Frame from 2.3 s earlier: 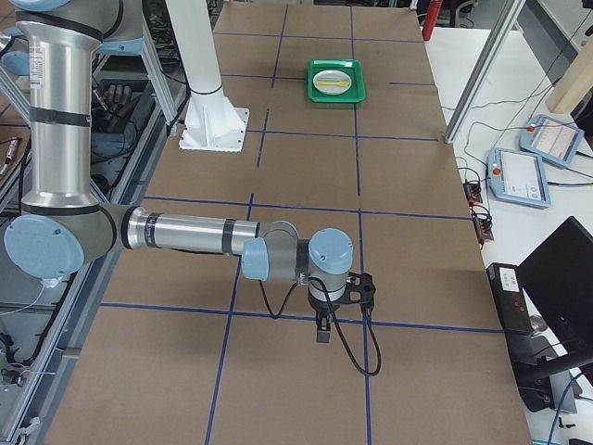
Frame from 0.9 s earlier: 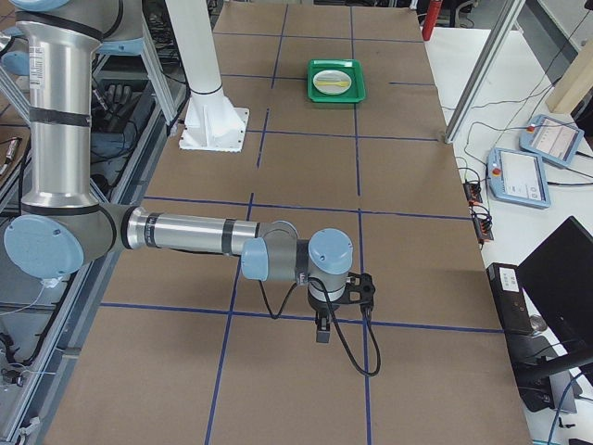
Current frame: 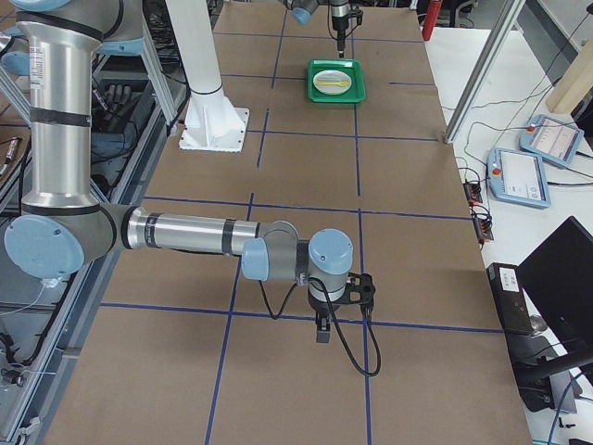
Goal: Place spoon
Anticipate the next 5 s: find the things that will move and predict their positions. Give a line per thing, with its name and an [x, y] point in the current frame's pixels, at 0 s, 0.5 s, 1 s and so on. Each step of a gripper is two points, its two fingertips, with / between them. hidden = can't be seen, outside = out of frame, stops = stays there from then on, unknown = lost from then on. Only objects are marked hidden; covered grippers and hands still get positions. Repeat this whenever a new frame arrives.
right gripper: [341, 57]/[341, 55] [336, 69]/[336, 66] [331, 81]/[331, 78] [330, 85]/[330, 82] [330, 85]/[330, 83] [331, 85]/[331, 83] [330, 85]/[330, 83] [330, 84]/[330, 83] [333, 84]/[333, 83] [338, 84]/[338, 83] [337, 89]/[337, 87]

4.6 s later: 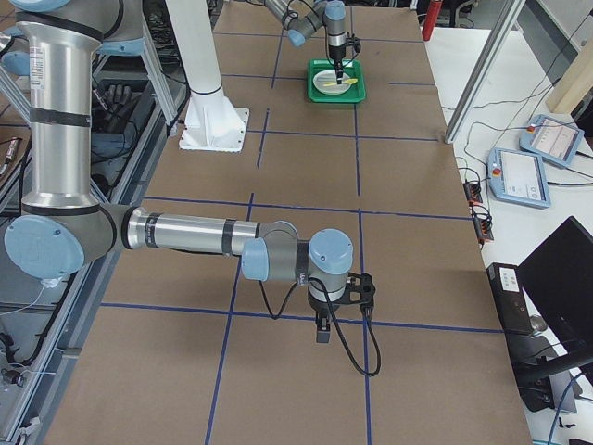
yellow plastic spoon: [342, 83] [338, 89] [335, 94] stops
right gripper: [339, 84]/[339, 83] [336, 91]/[336, 89] [335, 94]/[335, 92] [338, 88]/[338, 86] [342, 83]/[342, 80] [341, 49]/[341, 46] [340, 14]/[340, 11] outside outside outside outside

